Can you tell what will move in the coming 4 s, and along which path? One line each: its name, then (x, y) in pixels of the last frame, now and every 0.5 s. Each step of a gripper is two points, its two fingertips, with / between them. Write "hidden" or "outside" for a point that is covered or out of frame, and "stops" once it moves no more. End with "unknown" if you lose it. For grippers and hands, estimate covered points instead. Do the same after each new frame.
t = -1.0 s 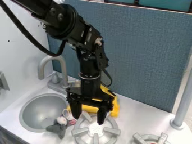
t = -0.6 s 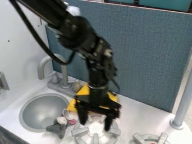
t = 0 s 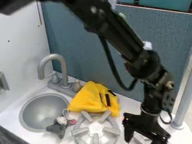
toy sushi roll: hidden (153, 143) (153, 143) (148, 143) (118, 129) (89, 118) (90, 123) (92, 126) (88, 134)
black robot gripper: (128, 142)/(152, 143) (138, 143)/(160, 143) (144, 143)/(160, 143) (141, 143)/(155, 143) (110, 132)/(125, 133) (82, 121)/(96, 123) (83, 127)/(97, 127) (84, 133)/(100, 129) (81, 131)/(102, 124)

